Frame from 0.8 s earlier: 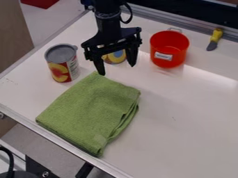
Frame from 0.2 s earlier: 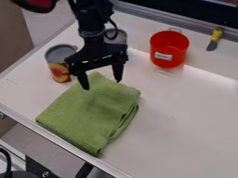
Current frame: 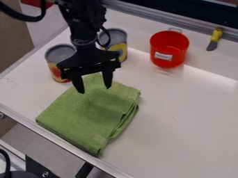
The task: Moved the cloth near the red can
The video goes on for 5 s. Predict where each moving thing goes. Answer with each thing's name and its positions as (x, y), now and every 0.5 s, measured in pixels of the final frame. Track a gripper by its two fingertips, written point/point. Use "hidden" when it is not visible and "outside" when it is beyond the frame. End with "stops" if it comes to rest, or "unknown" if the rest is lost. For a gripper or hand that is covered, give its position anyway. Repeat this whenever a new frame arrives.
folded green cloth: (91, 111) (91, 111) (91, 111) (98, 112) (119, 117) (142, 119) (162, 117) (177, 114) (189, 113) stops
black gripper: (82, 93)/(108, 88) (82, 104)/(96, 102) (82, 113)/(88, 113) (90, 116)/(96, 116) (111, 121)/(117, 121) (134, 122)/(140, 121) (154, 118)/(160, 118) (170, 115)/(176, 114) (183, 114)/(189, 114) (181, 112)/(191, 110) (174, 109)/(190, 104)

